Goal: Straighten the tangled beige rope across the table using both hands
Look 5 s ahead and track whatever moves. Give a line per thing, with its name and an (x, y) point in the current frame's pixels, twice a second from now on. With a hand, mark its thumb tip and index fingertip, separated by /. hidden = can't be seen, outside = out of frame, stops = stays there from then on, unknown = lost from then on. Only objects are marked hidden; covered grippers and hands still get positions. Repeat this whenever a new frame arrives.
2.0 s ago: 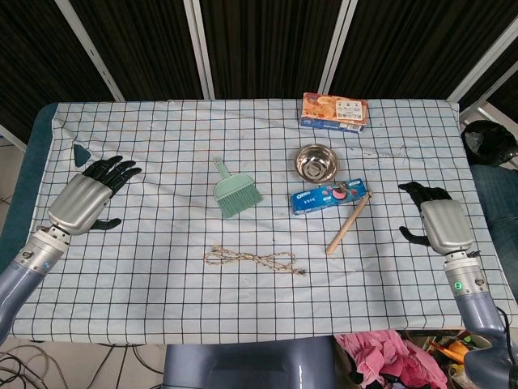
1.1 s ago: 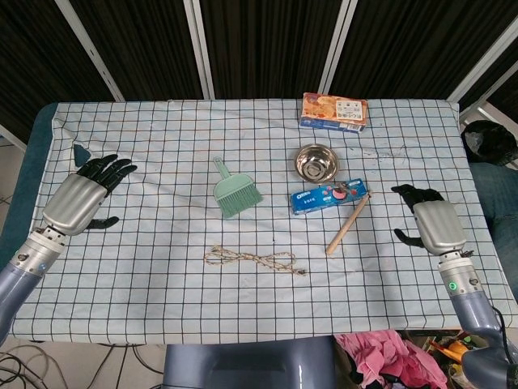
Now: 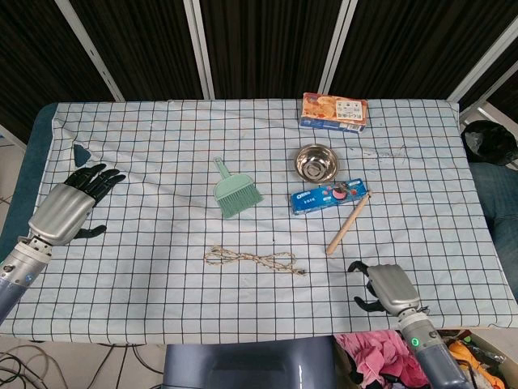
left robot hand: (106, 228)/(125, 177) (108, 226)/(128, 177) (109, 226)/(129, 177) (112, 226)/(132, 177) (113, 226)/(133, 177) (111, 224)/(132, 177) (118, 223)/(139, 182) (142, 226)/(162, 199) (185, 235)/(202, 215) (210, 244)/(225, 228) (218, 256)/(230, 242)
right robot hand: (355, 297)/(349, 271) (316, 287)/(313, 267) (299, 278)/(296, 259) (296, 279)/(296, 267) (296, 276)/(296, 268) (295, 275)/(295, 269) (295, 275)/(295, 271) (295, 275)/(296, 271) (298, 274)/(298, 270) stops

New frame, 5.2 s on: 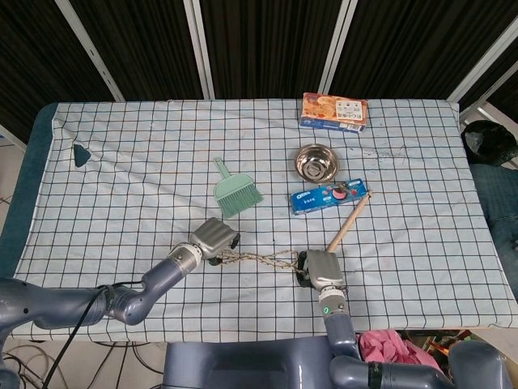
left robot hand: (221, 260)/(232, 247) (223, 256)/(231, 246) (226, 257)/(233, 249) (226, 256)/(232, 248) (226, 254)/(231, 248) (225, 254)/(228, 249) (225, 253)/(228, 248) (227, 251)/(230, 247) stops

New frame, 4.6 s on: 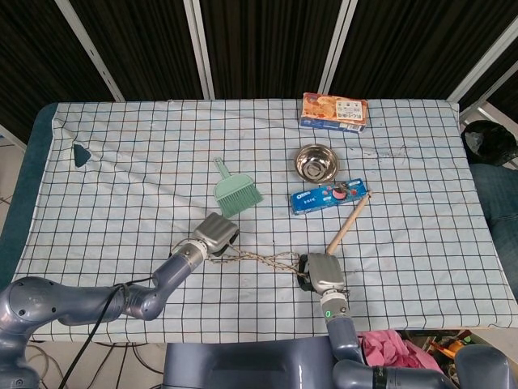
beige rope: (257, 258) (257, 258) (257, 258) (257, 257) (258, 254) (261, 243) (266, 222) (274, 225) (278, 222) (276, 233) (277, 235)
left robot hand: (227, 246)/(230, 243) (227, 247)/(231, 244) (226, 248)/(230, 245) (225, 247)/(229, 244) (223, 242)/(226, 239) (207, 226)/(210, 223) (162, 206)/(165, 203) (125, 205)/(128, 202) (111, 214)/(113, 211) (116, 226)/(118, 223) (123, 230)/(125, 227)
right robot hand: (299, 276)/(300, 272) (299, 276)/(299, 272) (299, 276)/(299, 272) (299, 276)/(300, 272) (300, 275)/(301, 271) (319, 263)/(319, 259) (376, 240)/(377, 236) (422, 230)/(424, 226) (443, 231)/(444, 228) (435, 241)/(437, 237) (428, 242)/(431, 238)

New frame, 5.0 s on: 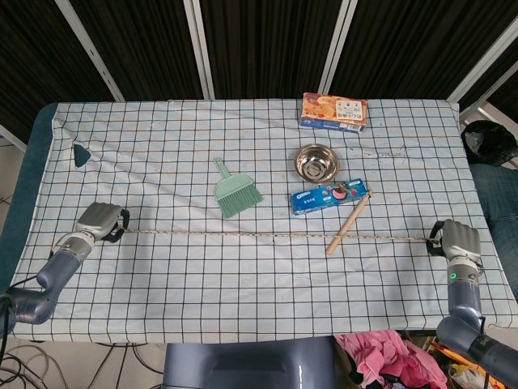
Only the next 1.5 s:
left robot hand: (123, 230)/(125, 227) (121, 241)/(132, 211) (94, 241)/(100, 199) (71, 241)/(74, 190)
right robot hand: (428, 242)/(431, 238) (428, 250)/(432, 229) (437, 241)/(450, 198) (444, 233)/(465, 174)

